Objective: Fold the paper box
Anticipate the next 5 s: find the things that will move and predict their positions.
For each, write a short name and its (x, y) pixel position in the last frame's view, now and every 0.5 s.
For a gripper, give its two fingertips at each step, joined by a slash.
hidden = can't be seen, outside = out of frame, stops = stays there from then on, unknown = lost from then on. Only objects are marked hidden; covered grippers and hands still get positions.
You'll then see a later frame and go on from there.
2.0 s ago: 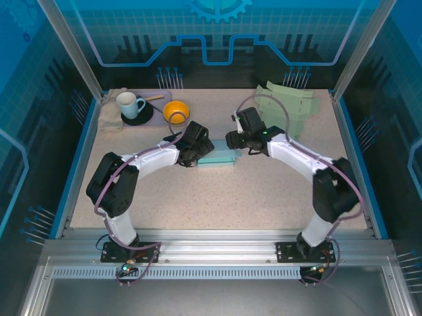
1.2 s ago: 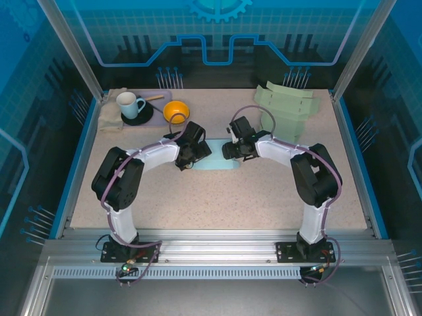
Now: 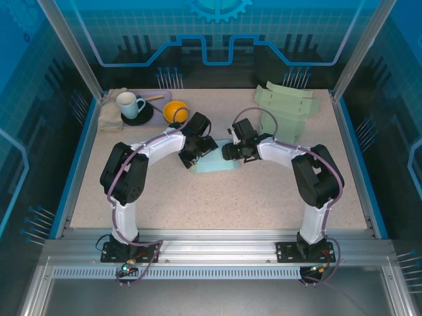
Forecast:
robot's left gripper: (194, 163)/(212, 151) (189, 167)/(207, 154) (192, 168)/(210, 154) (194, 170)/(211, 155) (197, 171)/(213, 156) (197, 171)/(212, 157) (197, 172)/(212, 157) (198, 171)/(212, 158) (196, 170)/(210, 157) stops
robot's right gripper: (226, 154)/(237, 152) (226, 154)/(237, 152) (226, 154)/(237, 152) (226, 154)/(237, 153) (226, 154)/(237, 153) (226, 154)/(237, 153) (226, 154)/(237, 153) (226, 154)/(237, 153) (228, 158)/(240, 156) (233, 162)/(244, 160) (231, 166)/(242, 165)

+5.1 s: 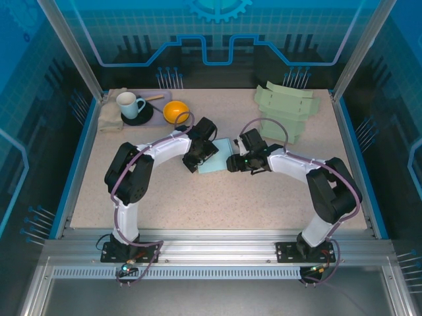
robot's left gripper: (196, 168)/(210, 155) (195, 167)/(210, 155) (195, 167)/(210, 155) (195, 167)/(210, 155) (195, 167)/(210, 155) (195, 167)/(210, 154) (195, 166)/(210, 154) (195, 166)/(210, 154) (195, 165)/(209, 152) (197, 171)/(215, 159) (192, 155)/(214, 148)
robot's right gripper: (230, 166)/(241, 164) (228, 163)/(239, 161) (225, 164)/(234, 163) (227, 164)/(234, 164) (227, 165)/(234, 163) (229, 167)/(236, 166) (236, 168)/(241, 167) (233, 161)/(234, 162) (231, 153)/(232, 153) (234, 150)/(236, 150) (238, 153)/(239, 153)

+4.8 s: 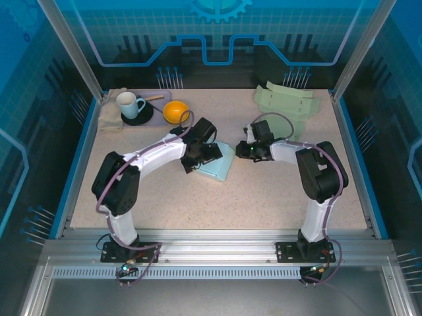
light blue paper box: (214, 161) (214, 161) (214, 162) (216, 162) (219, 162) (221, 163) (219, 162) (217, 160) (218, 159) (220, 158) (199, 154)
robot's left gripper: (195, 168)/(216, 158) (194, 143)/(213, 141) (205, 148)/(221, 146) (212, 147)/(227, 144) (202, 149)/(220, 143) (199, 173)/(217, 167) (205, 176)/(222, 168) (201, 171)/(219, 162) (195, 177)/(212, 168) (208, 174)/(220, 165) (181, 150)/(192, 142)
robot's right gripper: (237, 152)/(239, 152) (236, 151)/(238, 151) (232, 152)/(234, 153) (233, 150)/(234, 151) (242, 152)/(243, 152) (242, 178)/(243, 179) (229, 176)/(229, 176) (228, 175)/(230, 176) (235, 145)/(244, 143) (229, 149)/(237, 146) (213, 155)/(220, 154)

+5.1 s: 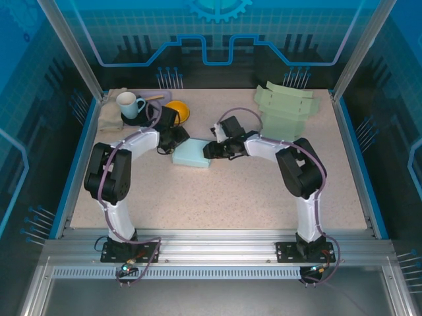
light blue paper box: (193, 153) (182, 148) (182, 147) (182, 147) (182, 147) (182, 147) (182, 147) (182, 147) (182, 147) (182, 147) hidden
green paper box blank: (285, 111) (285, 111) (285, 111) (285, 111) (285, 109) (273, 115) (259, 144) (248, 167) (246, 162) (236, 145) (228, 156)
robot's left gripper: (173, 147)/(185, 139) (156, 145)/(169, 136) (146, 128)/(161, 117) (145, 141)/(163, 132) (144, 150)/(163, 143) (151, 149)/(168, 142) (173, 162)/(190, 155) (199, 178)/(216, 172) (216, 164)/(216, 164) (202, 136)/(203, 136) (198, 143)/(198, 143)
robot's right gripper: (205, 154)/(212, 154) (193, 144)/(201, 144) (231, 127)/(241, 125) (258, 122)/(268, 121) (265, 120)/(265, 120) (267, 129)/(267, 129) (238, 184)/(248, 179) (253, 159)/(265, 155) (247, 154)/(259, 148) (243, 136)/(247, 122) (246, 133)/(247, 118)

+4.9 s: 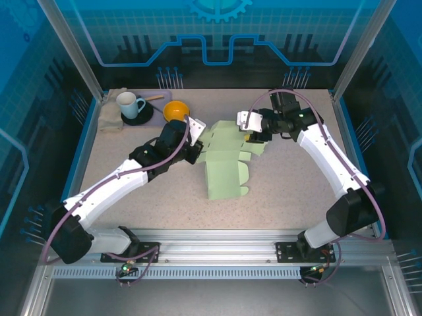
green paper box blank: (228, 155) (228, 159) (228, 161) (228, 162) (227, 163) (227, 163) (224, 162) (217, 162) (224, 166) (231, 173) (232, 177)
robot's left gripper: (198, 141)/(199, 142) (198, 143)/(198, 143) (198, 144)/(198, 144) (196, 143)/(198, 145) (180, 124)/(191, 129) (197, 122)/(209, 132) (207, 131)/(217, 141) (211, 129)/(219, 136) (188, 127)/(202, 133) (199, 162)/(210, 164) (198, 162)/(214, 163)
robot's right gripper: (246, 136)/(246, 121) (246, 137)/(246, 125) (247, 136)/(247, 132) (247, 136)/(247, 136) (249, 135)/(249, 135) (246, 136)/(246, 136) (244, 135)/(244, 135) (242, 140)/(242, 140) (244, 139)/(244, 139) (249, 148)/(249, 148) (249, 151)/(249, 151)

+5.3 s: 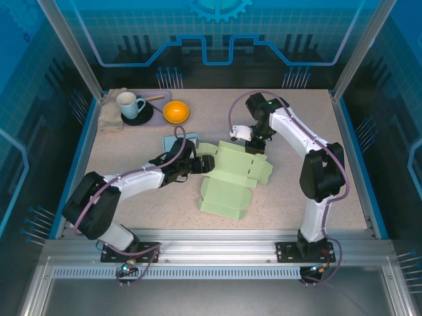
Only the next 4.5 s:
green paper box blank: (231, 178) (233, 177) (231, 173) (232, 177) (236, 163) (231, 172) stops
robot's left gripper: (195, 163)/(211, 162) (201, 170)/(217, 166) (210, 167)/(226, 164) (212, 172)/(227, 167) (194, 153)/(209, 150) (177, 162)/(188, 163) (178, 171)/(188, 173) (185, 167)/(195, 169) (189, 166)/(201, 168) (196, 164)/(207, 167)
robot's right gripper: (248, 152)/(248, 152) (249, 151)/(249, 151) (248, 149)/(248, 149) (249, 154)/(249, 154) (253, 140)/(253, 140) (240, 141)/(240, 141) (237, 147)/(237, 147) stops

